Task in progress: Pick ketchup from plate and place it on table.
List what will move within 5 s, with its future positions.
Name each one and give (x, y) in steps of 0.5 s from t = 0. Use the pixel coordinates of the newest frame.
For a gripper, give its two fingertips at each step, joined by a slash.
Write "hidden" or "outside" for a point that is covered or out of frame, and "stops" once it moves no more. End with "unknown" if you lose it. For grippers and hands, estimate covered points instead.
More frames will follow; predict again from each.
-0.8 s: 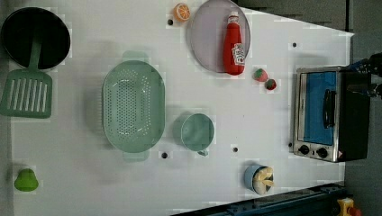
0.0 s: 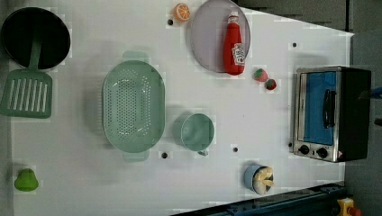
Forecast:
red ketchup bottle: (233, 45) (233, 45) (233, 45) (233, 45) (233, 45) (233, 45) (233, 45) (239, 46) (252, 48) (266, 62) (280, 87)
black robot gripper: (360, 95)/(375, 122) (323, 88)/(340, 108) (285, 81)/(305, 95) (263, 74)/(283, 84) (245, 67)/(265, 74) (228, 60)/(247, 65) (221, 58)/(240, 61) (225, 58)/(244, 62) (238, 59)/(257, 63) (252, 72)/(271, 76) (265, 97)/(285, 100)

